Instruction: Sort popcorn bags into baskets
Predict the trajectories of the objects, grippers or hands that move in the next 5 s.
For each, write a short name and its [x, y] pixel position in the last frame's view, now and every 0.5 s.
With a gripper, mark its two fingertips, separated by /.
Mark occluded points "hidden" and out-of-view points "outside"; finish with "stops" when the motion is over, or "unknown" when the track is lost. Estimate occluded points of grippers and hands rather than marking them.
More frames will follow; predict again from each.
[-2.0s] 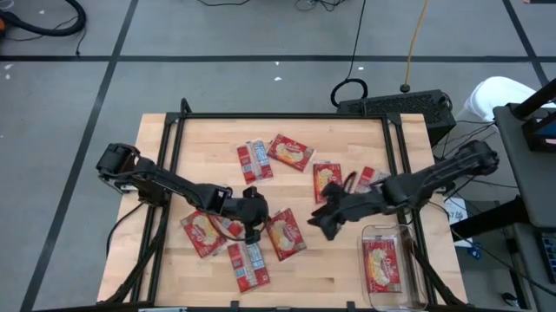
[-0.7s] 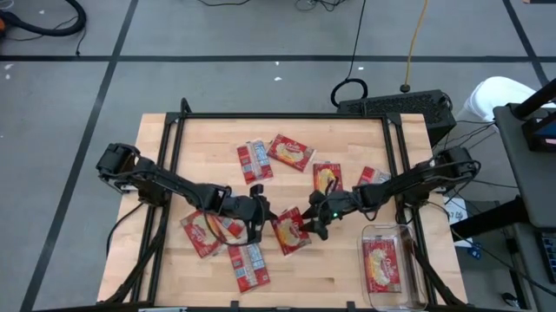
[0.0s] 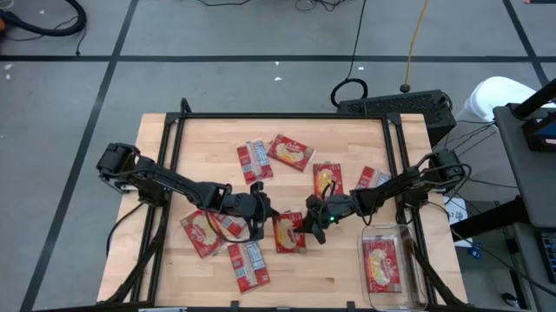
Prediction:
red popcorn bag: [289, 232] [301, 233] [328, 231] [367, 246] [386, 253] [390, 259] [379, 266] stops
robot's left gripper: [279, 214]/[279, 214] [273, 205]/[277, 214] [260, 207]/[264, 214] [259, 209]/[263, 215] [259, 210]/[263, 216] [259, 210]/[263, 216] [259, 210]/[262, 216] [259, 210]/[262, 216] [259, 207]/[263, 213] [252, 205]/[257, 211] [219, 209]/[226, 214]
robot's right gripper: [294, 230]/[294, 229] [306, 227]/[306, 227] [333, 226]/[333, 225] [374, 246]/[374, 245] [395, 250]/[396, 250] [390, 260]/[391, 259] [377, 262]/[379, 262] [378, 260]/[381, 259] [384, 262]/[389, 260] [386, 258]/[388, 256] [371, 254]/[371, 254]

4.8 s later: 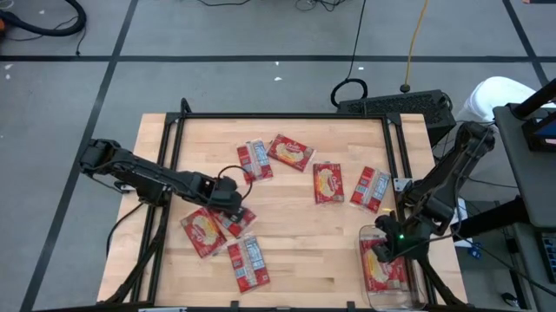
robot's left gripper: [228, 205]/[234, 209] [217, 211]/[227, 218] [234, 214]/[243, 220] [263, 193]/[267, 197] [285, 166]/[288, 171] [311, 173]/[313, 179] [318, 182]/[320, 187] [314, 187]/[315, 192] stops
robot's right gripper: [379, 261]/[380, 261] [359, 237]/[359, 237] [348, 194]/[349, 194] [336, 175]/[345, 175] [336, 174]/[346, 173] [333, 178]/[343, 177] [331, 180]/[341, 179] [325, 180]/[333, 180] [328, 181]/[337, 181] [321, 184]/[330, 184] [320, 183]/[320, 183]

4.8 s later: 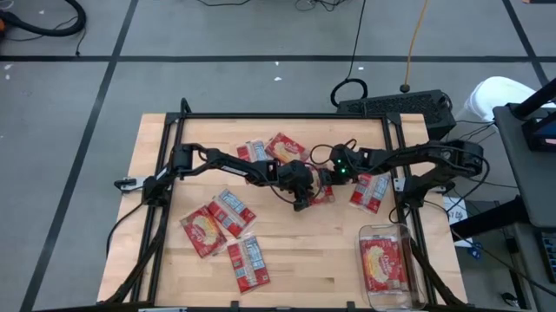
red popcorn bag: [318, 184] [320, 181] [327, 179] [340, 187] [347, 211] [364, 227] [382, 243] [394, 257] [382, 262] [377, 264] [377, 264]
robot's left gripper: [311, 189]/[312, 195] [300, 175]/[302, 181] [281, 159]/[285, 163] [271, 178]/[274, 183] [270, 195]/[273, 200] [271, 200]/[274, 206] stops
robot's right gripper: [320, 183]/[324, 183] [320, 181]/[321, 181] [334, 176]/[335, 176] [346, 183]/[347, 183] [355, 211]/[355, 211] [373, 244]/[374, 244] [392, 259]/[392, 259] [402, 250]/[402, 250] [395, 254]/[396, 254] [385, 258]/[391, 256] [379, 260]/[386, 258]

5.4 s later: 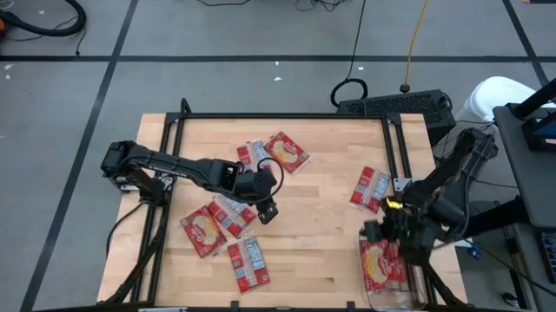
red popcorn bag: [370, 190] [370, 190] [370, 190] [370, 190] [370, 190] [370, 190] [366, 193] [341, 200] [303, 197] [291, 187] [284, 175]
robot's left gripper: [272, 198]/[275, 203] [273, 189]/[276, 194] [273, 179]/[276, 184] [273, 179]/[277, 184] [273, 180]/[277, 185] [272, 181]/[276, 186] [272, 181]/[275, 187] [270, 186]/[273, 192] [261, 186]/[264, 191] [266, 191]/[271, 200] [272, 189]/[277, 193]
robot's right gripper: [360, 231]/[365, 231] [356, 179]/[362, 179] [345, 179]/[350, 173] [357, 203]/[357, 188] [358, 206]/[352, 192] [355, 202]/[353, 197] [344, 200]/[344, 200] [317, 197]/[317, 197] [294, 189]/[294, 189] [284, 180]/[284, 180] [283, 159]/[283, 159]

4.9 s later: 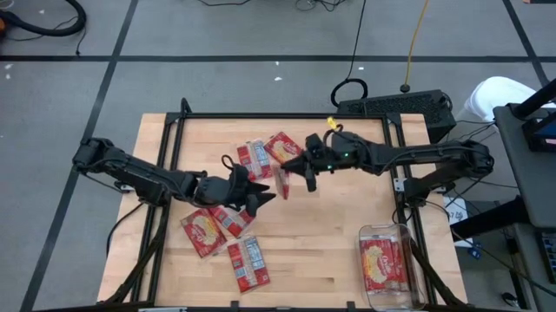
red popcorn bag: [281, 179] [293, 158] [304, 136] [313, 118] [312, 113] [313, 118] [309, 153] [301, 177] [305, 181] [309, 185] [322, 196]
robot's left gripper: [270, 187]/[276, 195] [283, 162]/[283, 159] [298, 154]/[290, 142] [313, 135]/[305, 123] [307, 121]/[306, 119] [307, 123]/[307, 123] [307, 166]/[307, 167] [291, 178]/[292, 178] [293, 182]/[294, 183] [295, 183]/[296, 184] [287, 177]/[292, 184]
robot's right gripper: [281, 166]/[281, 166] [301, 127]/[301, 127] [322, 101]/[322, 101] [321, 100]/[321, 100] [319, 104]/[319, 104] [335, 130]/[335, 128] [340, 158]/[341, 161] [322, 181]/[326, 182] [307, 184]/[312, 183] [310, 179]/[310, 179] [328, 194]/[328, 194]

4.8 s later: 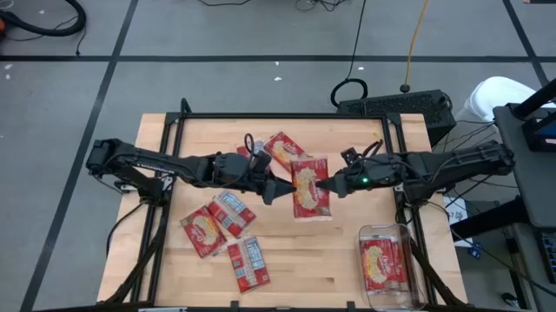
red popcorn bag: [311, 188] [338, 208] [364, 227] [391, 247] [386, 254] [378, 261] stops
robot's left gripper: [292, 184]/[296, 188] [279, 173]/[286, 181] [275, 177]/[281, 184] [273, 176]/[280, 182] [273, 167]/[280, 173] [273, 166]/[280, 172] [273, 166]/[280, 172] [272, 167]/[279, 174] [265, 161]/[274, 166] [262, 156]/[271, 158] [262, 160]/[272, 161]
robot's right gripper: [317, 184]/[317, 184] [347, 220]/[348, 220] [369, 235]/[369, 235] [393, 240]/[394, 240] [389, 251]/[390, 250] [380, 257]/[382, 256] [379, 262]/[385, 260] [367, 241]/[371, 241] [349, 186]/[353, 187] [324, 152]/[328, 152] [297, 138]/[299, 139]

